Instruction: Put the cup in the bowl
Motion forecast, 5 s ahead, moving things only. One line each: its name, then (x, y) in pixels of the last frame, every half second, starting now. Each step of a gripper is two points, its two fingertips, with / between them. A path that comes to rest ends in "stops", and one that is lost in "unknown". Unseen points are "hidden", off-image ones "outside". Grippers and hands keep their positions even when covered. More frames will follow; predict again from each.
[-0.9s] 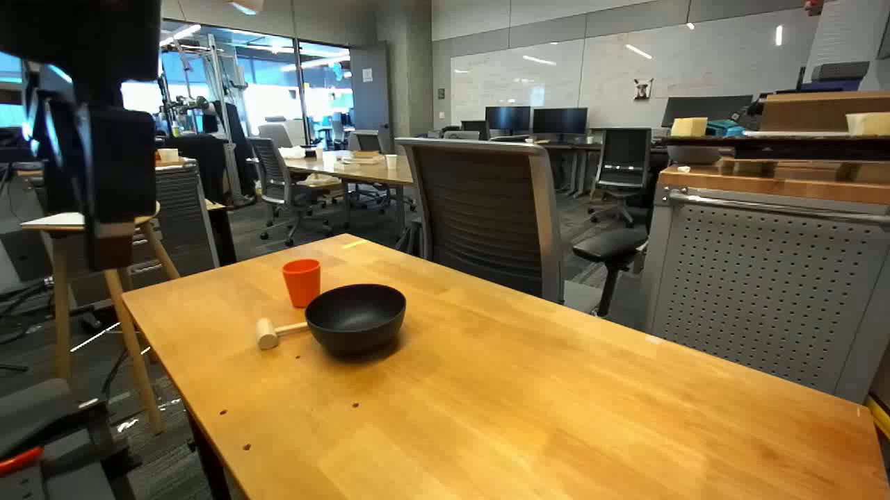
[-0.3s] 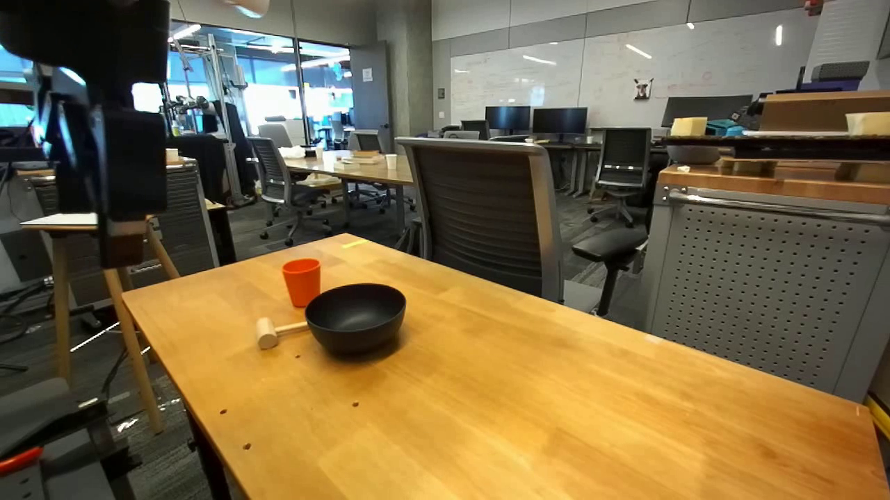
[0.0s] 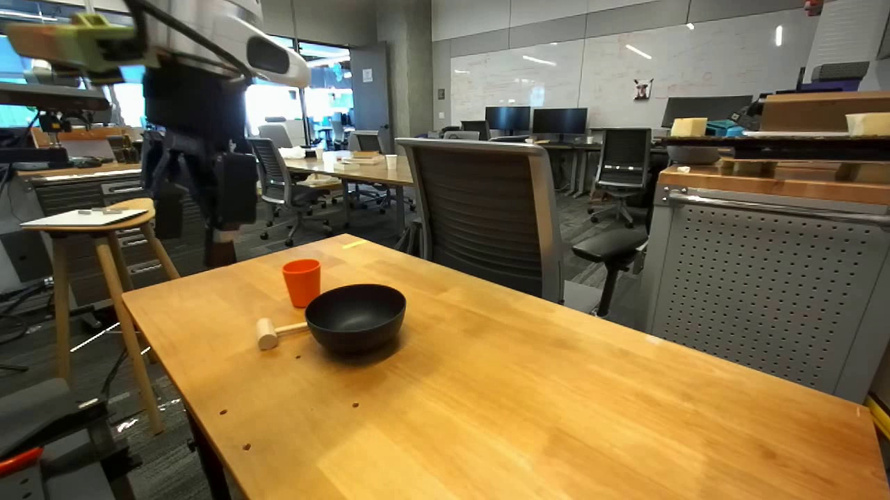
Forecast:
orange cup: (302, 283) (302, 283) (302, 283) (302, 283) (304, 283) (308, 281) (305, 277) (340, 250) (364, 275) (347, 294) (341, 310)
gripper: (215, 265)/(169, 240) (287, 270)/(240, 262) (338, 267)/(295, 264) (349, 262)/(309, 262) (358, 271)/(319, 269) (345, 290)/(322, 286) (323, 283)/(320, 282) (356, 248)/(354, 248) (389, 276)/(387, 275) (361, 304)/(358, 303) (369, 306)/(353, 299)

